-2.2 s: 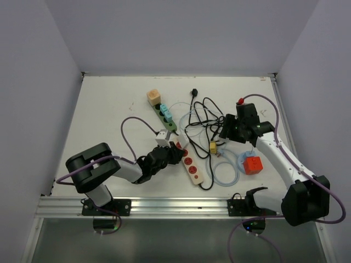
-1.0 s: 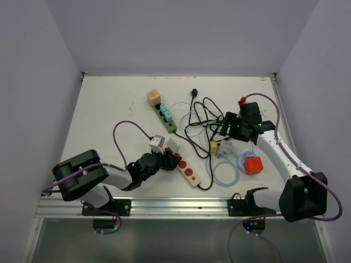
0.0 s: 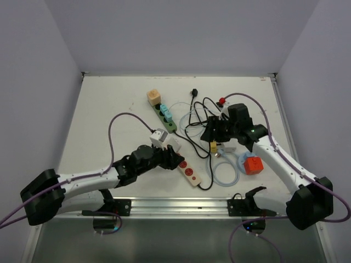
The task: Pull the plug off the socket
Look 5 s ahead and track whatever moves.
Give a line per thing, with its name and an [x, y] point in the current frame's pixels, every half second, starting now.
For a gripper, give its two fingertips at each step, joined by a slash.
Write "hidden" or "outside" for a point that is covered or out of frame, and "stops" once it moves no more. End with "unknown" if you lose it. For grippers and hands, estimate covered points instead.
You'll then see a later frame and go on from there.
beige power strip with red sockets: [182, 164] [182, 164] [182, 164] [181, 162] [177, 160] [173, 158] [170, 156] [169, 154] [168, 155] [173, 151] [156, 154]
white square plug adapter: [173, 145] [173, 145] hidden hidden hidden hidden [171, 134] [172, 133] [175, 134] [182, 131] [183, 129]
robot's left gripper: [175, 154]/[184, 158] [152, 149]/[163, 151] [146, 153]/[159, 154] [147, 159]/[160, 161] [159, 160]/[172, 163] [163, 159]/[176, 163] [166, 154]/[178, 157] [170, 152]/[173, 152] [169, 153]/[172, 153] [172, 150]/[176, 150] [156, 153]/[160, 151]
robot's right gripper: [201, 138]/[211, 137] [176, 151]/[186, 147] [172, 145]/[181, 142] [174, 146]/[176, 145] [171, 136]/[173, 135] [171, 139]/[174, 138] [170, 141]/[172, 141] [170, 139]/[173, 138] [173, 140]/[175, 139] [177, 137]/[180, 137] [179, 134]/[181, 133]

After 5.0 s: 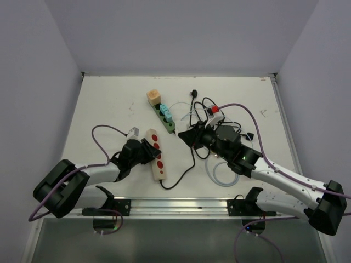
beige power strip with red sockets: [156, 154] [147, 151] [143, 150] stops
white square plug adapter: [183, 129] [198, 124] [218, 122] [212, 128] [205, 130] [202, 130] [202, 130] [201, 130] [197, 132] stops
white rectangular charger: hidden hidden [228, 146] [228, 146] [228, 146] [227, 145] [225, 144] [222, 143] hidden [213, 140] [213, 140]
yellow plug: hidden [213, 147] [213, 147] [213, 147] [213, 147] [213, 146] [212, 145] [212, 143] [204, 143] stops
red cube adapter: hidden [253, 165] [253, 165] [253, 165] [253, 165] [251, 164] [247, 161] [243, 157] [220, 152] [222, 155] [222, 155]
round light blue socket: hidden [248, 162] [248, 162] [248, 162] [248, 162] [246, 161] [242, 158] [237, 156] [213, 155] stops
small light blue charger plug: hidden hidden hidden [250, 155] [250, 155] [247, 154] [241, 152] [234, 150] [209, 150] stops
robot's left gripper: [155, 153]/[160, 151] [145, 150]/[149, 148] [131, 148]/[146, 142] [124, 119]/[142, 116] [118, 123]/[138, 122] [119, 126]/[139, 127] [121, 126]/[140, 128] stops
robot's right gripper: [179, 134]/[182, 133] [194, 128]/[197, 129] [214, 126]/[216, 127] [209, 121]/[217, 124] [219, 117]/[225, 118] [237, 144]/[251, 147] [245, 146]/[254, 148] [241, 143]/[241, 143] [207, 140]/[207, 140] [205, 133]/[213, 132] [215, 139]/[232, 141]

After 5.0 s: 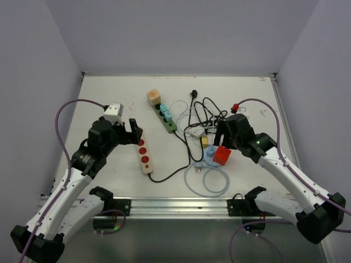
red cube adapter: [222, 155] [221, 156] [221, 155] [218, 147] [206, 146] [197, 145] [194, 144] [193, 145] [189, 147] [186, 146] [186, 145]
round light blue socket: [214, 156] [213, 156] [213, 156] [209, 148] [195, 147] [186, 147] [182, 144] [181, 144] [177, 144] [172, 142] [165, 140]
small light blue charger plug: [211, 151] [210, 151] [210, 151] [207, 142] [194, 142] [186, 142] [184, 143] [182, 144] [178, 146] [173, 145] [167, 141]
robot's left gripper: [122, 128]/[141, 130] [123, 128]/[142, 130] [123, 127]/[142, 130] [137, 132]/[152, 135] [159, 144]/[171, 149] [171, 152]/[183, 157] [179, 153]/[182, 154] [176, 154]/[180, 155] [170, 153]/[175, 153] [164, 149]/[168, 150] [150, 147]/[155, 146]
robot's right gripper: [215, 139]/[232, 141] [215, 151]/[231, 156] [215, 150]/[228, 154] [214, 141]/[226, 145] [201, 141]/[211, 146] [192, 140]/[202, 143] [192, 142]/[201, 144] [190, 145]/[199, 146] [185, 147]/[195, 147] [183, 146]/[192, 147] [181, 144]/[191, 145]

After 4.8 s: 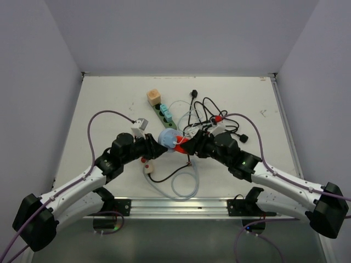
red cube adapter: [183, 145] [191, 146] [218, 152] [219, 153] [216, 153] [211, 162] [209, 165] stops
round light blue socket: [169, 140] [157, 140] [156, 140] [158, 140] [161, 141] [162, 142] [166, 143] [171, 145] [173, 143] [174, 141] [174, 141]
small light blue charger plug: [171, 142] [161, 141] [161, 140] [163, 141] [165, 143] [166, 143] [170, 145] [175, 146] [177, 145] stops
robot's left gripper: [162, 147]/[165, 147] [150, 149]/[155, 149] [150, 147]/[155, 147] [151, 147]/[156, 148] [154, 149]/[159, 149] [155, 149]/[160, 150] [159, 151]/[164, 152] [166, 152]/[170, 153] [166, 152]/[171, 153] [164, 149]/[169, 150] [166, 148]/[170, 149]
robot's right gripper: [182, 145]/[191, 146] [185, 147]/[196, 148] [216, 149]/[227, 154] [216, 151]/[226, 156] [213, 150]/[224, 155] [211, 145]/[225, 151] [195, 138]/[205, 140] [172, 148]/[181, 148] [173, 146]/[177, 146] [173, 145]/[177, 145] [176, 143]/[180, 143]

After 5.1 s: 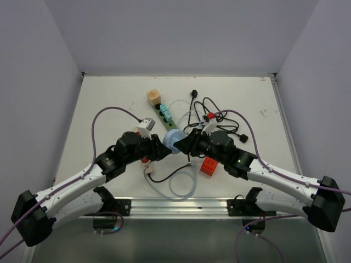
round light blue socket: [174, 141] [155, 147] [166, 150] [174, 156] stops
small light blue charger plug: [178, 144] [184, 145] [209, 138] [226, 139] [227, 142] [227, 144] [229, 144] [230, 145] hidden [230, 145] [230, 145]
green power strip: [163, 116] [163, 116] [163, 116] [163, 116] [163, 116] [163, 116] [163, 116] [163, 116] [163, 116] [164, 118] [164, 124]
tan cube adapter: [154, 97] [154, 97] [154, 97] [154, 97] [154, 97] [154, 97] [154, 97] [154, 97] [154, 97] [157, 99] [160, 104]
teal plug: [163, 109] [163, 109] [163, 109] [163, 109] [163, 109] [163, 109] [163, 109] [163, 109] hidden [167, 112] [168, 118]
teal plug: [168, 116] [168, 116] [168, 116] [168, 116] [168, 116] [168, 116] [168, 116] [168, 116] [168, 116] [170, 119] [172, 126]
robot's left gripper: [166, 148]/[170, 149] [148, 153]/[154, 154] [161, 154]/[166, 154] [165, 160]/[172, 161] [156, 151]/[173, 154] [145, 126]/[165, 129] [138, 111]/[159, 113] [110, 112]/[133, 111] [112, 110]/[135, 109] [116, 110]/[138, 110] [137, 127]/[156, 126]
robot's right gripper: [176, 143]/[180, 143] [183, 145]/[187, 145] [203, 136]/[208, 137] [225, 137]/[229, 139] [226, 139]/[230, 142] [223, 132]/[234, 138] [219, 112]/[230, 115] [170, 110]/[177, 108] [165, 116]/[170, 114] [166, 116]/[171, 114] [169, 123]/[174, 123]

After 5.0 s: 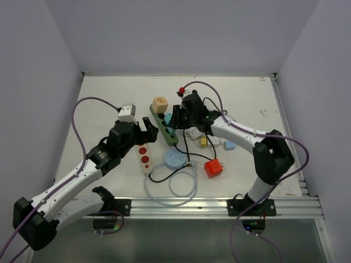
green power strip: [164, 125] [163, 139] [162, 139] [161, 140] [161, 140] [157, 139] [150, 139] [144, 141] [145, 140] [146, 141] [148, 141]
tan cube adapter: [160, 105] [159, 119] [160, 119] [161, 119] [162, 119] [158, 118] [152, 120] [148, 122] [149, 122] [154, 122] [158, 123]
teal plug: [168, 118] [168, 132] [168, 134] [168, 135] [168, 136] [165, 136] [158, 137] [152, 139] [153, 139] [155, 140] [158, 141]
teal plug: [172, 127] [172, 141] [171, 143] [171, 144] [170, 146] [167, 146] [161, 144] [169, 144] [181, 143] [179, 143] [175, 143]
robot's left gripper: [139, 130]/[157, 129] [154, 140]/[168, 137] [154, 146]/[167, 142] [159, 145]/[164, 143] [158, 144]/[162, 142] [153, 141]/[157, 140] [150, 142]/[154, 140] [140, 143]/[145, 141] [141, 143]/[145, 141] [144, 142]/[148, 141] [146, 142]/[150, 141]
robot's right gripper: [170, 125]/[174, 124] [169, 138]/[173, 138] [170, 142]/[174, 142] [169, 144]/[173, 144] [167, 145]/[171, 145] [164, 144]/[169, 143] [162, 144]/[166, 144] [162, 142]/[166, 141] [182, 137]/[189, 138] [174, 135]/[181, 135] [160, 136]/[168, 136]

